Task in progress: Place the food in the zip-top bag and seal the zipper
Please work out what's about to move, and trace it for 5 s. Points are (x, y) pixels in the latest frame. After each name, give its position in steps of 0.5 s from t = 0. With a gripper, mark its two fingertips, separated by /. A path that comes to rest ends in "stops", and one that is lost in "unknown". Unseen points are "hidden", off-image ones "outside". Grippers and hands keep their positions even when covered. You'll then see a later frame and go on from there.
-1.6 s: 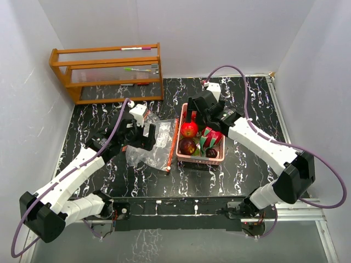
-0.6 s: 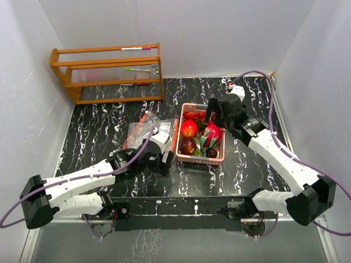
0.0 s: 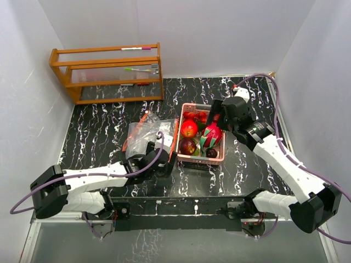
robot's left gripper: (157, 155)/(172, 162) (160, 155)/(174, 161) (160, 158)/(169, 162) (158, 154)/(159, 154) (158, 157)/(159, 158) (165, 163)/(166, 164) stops
robot's right gripper: (208, 117)/(228, 122) (209, 118)/(230, 123) (209, 121)/(230, 126) (208, 123)/(227, 126) (188, 133)/(201, 131) (176, 140)/(184, 139) (179, 140)/(188, 139) (178, 138)/(187, 138) (179, 138)/(188, 138) (176, 139)/(185, 139) (173, 142)/(181, 141)

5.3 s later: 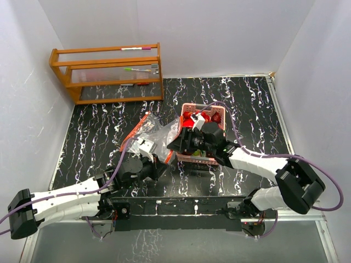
clear zip-top bag with orange zipper: (161, 143) (160, 142) (160, 146) (164, 148) stops
robot's left gripper: (168, 164)/(169, 165) (167, 164)/(171, 165) (165, 155)/(180, 165) (172, 158)/(173, 159) (169, 157)/(170, 158) (170, 160)/(171, 160) stops
robot's right gripper: (168, 146)/(175, 146) (169, 144)/(170, 144) (167, 148)/(168, 147) (168, 148)/(172, 147) (174, 138)/(182, 136) (176, 134)/(184, 133) (175, 135)/(183, 135) (175, 136)/(183, 135) (175, 139)/(183, 138) (174, 140)/(182, 140) (173, 144)/(180, 142)

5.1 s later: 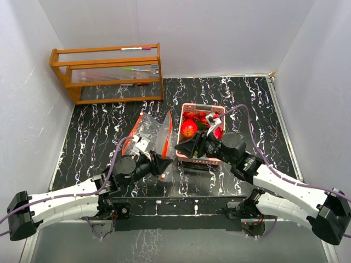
clear zip-top bag with orange zipper: (165, 147) (167, 149) (167, 149) (165, 149) (167, 153) (167, 157) (168, 157) (169, 158) (172, 159) (176, 158) (180, 155)
robot's left gripper: (170, 157)/(172, 159) (172, 161)/(174, 162) (173, 161)/(174, 162) (172, 161)/(174, 162) (162, 152)/(177, 162) (171, 144)/(180, 150) (172, 143)/(178, 147) (174, 143)/(181, 148) (176, 146)/(177, 147) (167, 150)/(168, 150) (163, 147)/(173, 152)
robot's right gripper: (175, 145)/(182, 142) (170, 150)/(177, 145) (168, 149)/(174, 145) (171, 148)/(171, 147) (175, 152)/(176, 152) (175, 156)/(176, 156) (176, 156)/(177, 156) (177, 157)/(177, 157) (179, 156)/(180, 155) (189, 149)/(190, 149) (195, 146)/(196, 146)

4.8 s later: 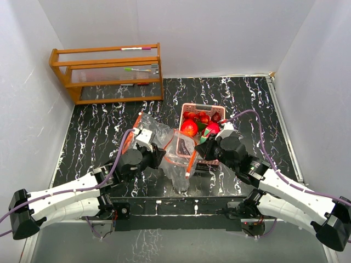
clear zip-top bag with orange zipper: (179, 157) (181, 151) (182, 150) (182, 149) (178, 150) (167, 149) (160, 144) stops
robot's left gripper: (163, 149)/(165, 150) (170, 148)/(186, 156) (176, 146)/(190, 151) (179, 144)/(183, 145) (170, 141)/(171, 142) (148, 141)/(149, 141) (138, 138)/(139, 138) (142, 141)/(143, 141) (147, 142)/(148, 142) stops
robot's right gripper: (196, 146)/(197, 146) (192, 145)/(193, 145) (191, 145)/(191, 145) (191, 145)/(192, 145) (196, 146)/(197, 146) (194, 146)/(195, 146) (184, 142)/(198, 141) (185, 136)/(204, 138) (191, 126)/(210, 130) (183, 125)/(201, 127) (180, 129)/(198, 131)

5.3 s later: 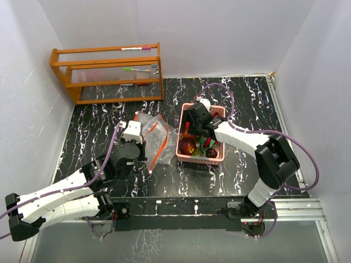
clear zip-top bag with orange zipper: (158, 142) (159, 143) (161, 142) (161, 144) (160, 149) (158, 152) (158, 149) (157, 140) (156, 141) (157, 138) (157, 142)
bright red apple: (189, 130) (195, 126) (179, 136) (170, 139) (168, 139) (165, 139) (163, 149) (160, 140) (157, 143) (152, 148) (147, 154)
robot's left gripper: (144, 141)/(145, 141) (147, 142)/(148, 142) (155, 142)/(156, 142) (158, 140)/(159, 140) (162, 140)/(163, 140) (160, 147)/(161, 147) (160, 143)/(161, 144) (156, 137)/(157, 137) (156, 138)/(157, 138) (140, 136)/(141, 136) (139, 137)/(140, 137)
robot's right gripper: (182, 129)/(198, 132) (184, 124)/(199, 124) (169, 141)/(178, 136) (165, 141)/(174, 137) (157, 133)/(171, 132) (156, 141)/(174, 140) (161, 142)/(179, 141) (168, 146)/(185, 145) (171, 141)/(172, 141) (182, 132)/(183, 132) (175, 138)/(187, 138)

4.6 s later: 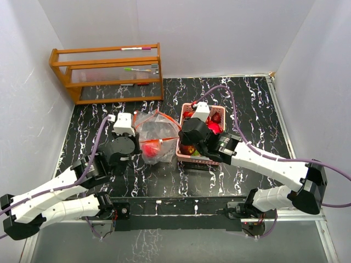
clear zip-top bag with orange zipper: (157, 138) (156, 144) (157, 144) (157, 144) (157, 144) (157, 144) (157, 144) (158, 144) (161, 144) stops
bright red apple: (150, 149) (146, 156) stops
red and green dragon fruit: (211, 134) (211, 134) (211, 134) (211, 134) (211, 135) (214, 136) (217, 130) (207, 122) (190, 126) (179, 138) (173, 143)
robot's left gripper: (136, 132)/(138, 133) (142, 140)/(144, 141) (144, 140)/(145, 140) (145, 140)/(146, 141) (145, 140)/(146, 140) (145, 140)/(146, 140) (145, 140)/(146, 140) (146, 140)/(148, 140) (153, 140)/(154, 140) (156, 139)/(157, 139) (156, 139)/(158, 139)
robot's right gripper: (181, 132)/(182, 132) (175, 139)/(191, 139) (194, 136)/(211, 141) (201, 137)/(219, 143) (200, 139)/(218, 145) (205, 144)/(212, 146) (208, 138)/(209, 139) (202, 127)/(203, 127) (190, 134)/(191, 134) (180, 150)/(181, 150) (174, 151)/(175, 151)

